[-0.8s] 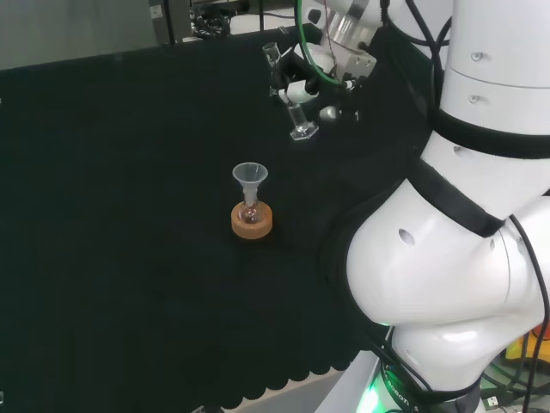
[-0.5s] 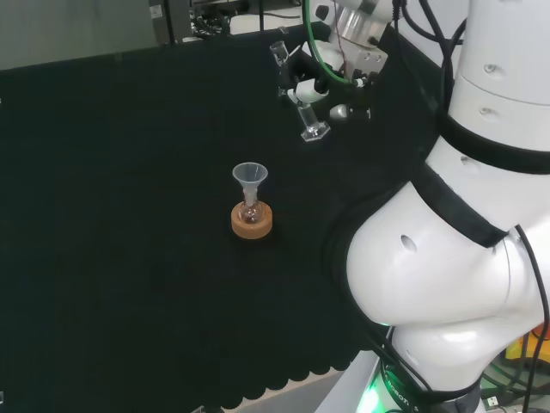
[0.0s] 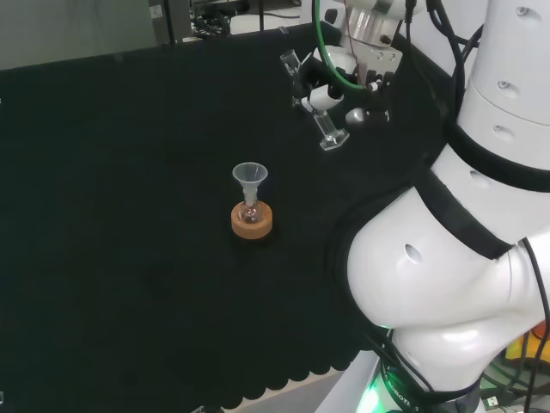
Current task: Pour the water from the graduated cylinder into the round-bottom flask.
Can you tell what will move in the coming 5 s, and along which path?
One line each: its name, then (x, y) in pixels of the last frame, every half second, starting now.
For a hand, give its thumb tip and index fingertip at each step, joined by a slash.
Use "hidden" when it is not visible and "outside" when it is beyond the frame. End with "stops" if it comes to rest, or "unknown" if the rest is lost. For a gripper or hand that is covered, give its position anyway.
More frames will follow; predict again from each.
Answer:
clear graduated cylinder: (311, 97) (330, 134) (331, 152) (326, 162) (322, 168) (318, 169) (315, 170) (315, 169) (316, 168) (314, 168) (310, 168)
five-fingered robot hand: (305, 104)/(298, 84) (324, 141)/(314, 122) (325, 159)/(314, 141) (320, 168)/(307, 152) (316, 174)/(301, 158) (312, 175)/(297, 160) (309, 176)/(293, 162) (310, 175)/(292, 161) (312, 174)/(293, 161) (309, 175)/(290, 162) (305, 175)/(286, 162)

